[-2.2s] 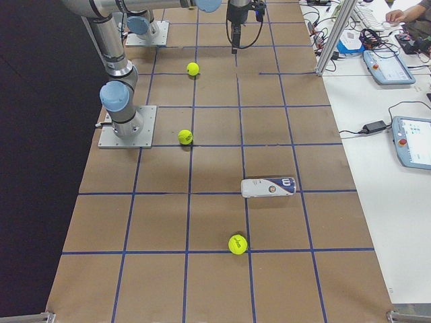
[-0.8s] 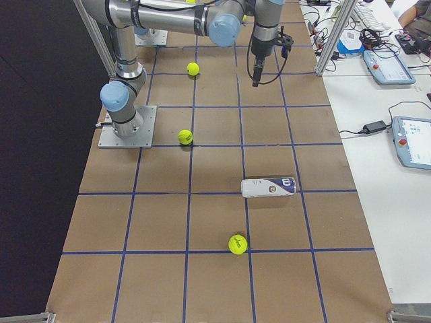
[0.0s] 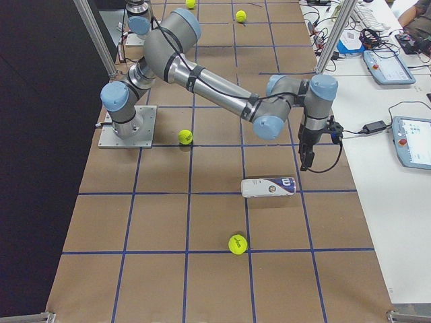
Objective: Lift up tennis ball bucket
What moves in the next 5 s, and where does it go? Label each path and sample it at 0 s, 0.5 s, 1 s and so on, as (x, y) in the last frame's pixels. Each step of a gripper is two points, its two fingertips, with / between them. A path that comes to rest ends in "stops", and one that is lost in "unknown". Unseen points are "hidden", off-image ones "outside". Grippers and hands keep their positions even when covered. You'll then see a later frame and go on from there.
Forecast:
white and blue tennis ball can: (269, 187) (269, 187) (269, 187) (269, 187) (271, 182) (276, 169) (275, 137) (272, 97) (267, 72) (259, 65) (252, 59)
robot's right gripper: (301, 152)/(303, 168) (303, 170)/(305, 187) (295, 174)/(298, 192) (290, 176)/(293, 194) (291, 176)/(294, 193) (299, 161)/(303, 176) (300, 113)/(309, 125) (281, 70)/(294, 76) (260, 55)/(273, 56) (250, 48)/(263, 46) (243, 43)/(255, 41)

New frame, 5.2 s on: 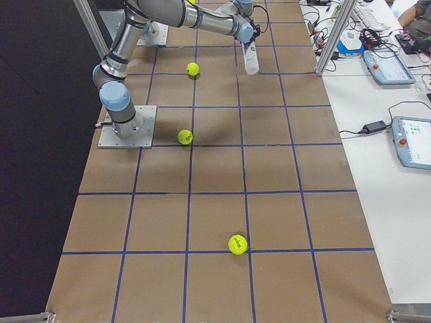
white and blue tennis ball can: (250, 57) (243, 59) (245, 60) (246, 60) (246, 60) (245, 60) (245, 60) (245, 60) (245, 61) (247, 58) (253, 47)
robot's left gripper: outside outside outside outside (239, 10)/(242, 15) (239, 30)/(242, 33) (239, 40)/(242, 40) (241, 46)/(244, 44) (241, 48)/(244, 47) (244, 47)/(245, 46) (253, 30)/(253, 29)
robot's right gripper: (241, 42)/(253, 41) (236, 43)/(250, 42) (247, 42)/(263, 41) (255, 44)/(273, 48) (236, 38)/(250, 50) (236, 39)/(240, 54) (238, 40)/(238, 56) stops

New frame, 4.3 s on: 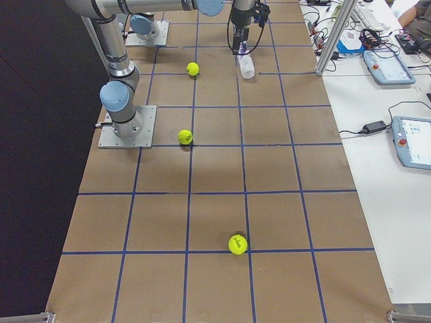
white and blue tennis ball can: (245, 61) (251, 51) (256, 41) (262, 30) (263, 34) (263, 38) (264, 42) stops
robot's left gripper: (242, 49)/(244, 48) (249, 36)/(249, 36) (258, 19)/(259, 19) (262, 17)/(262, 17) (264, 26)/(264, 26) (263, 34)/(263, 34) (263, 33)/(262, 37) (261, 8)/(259, 18) outside outside outside

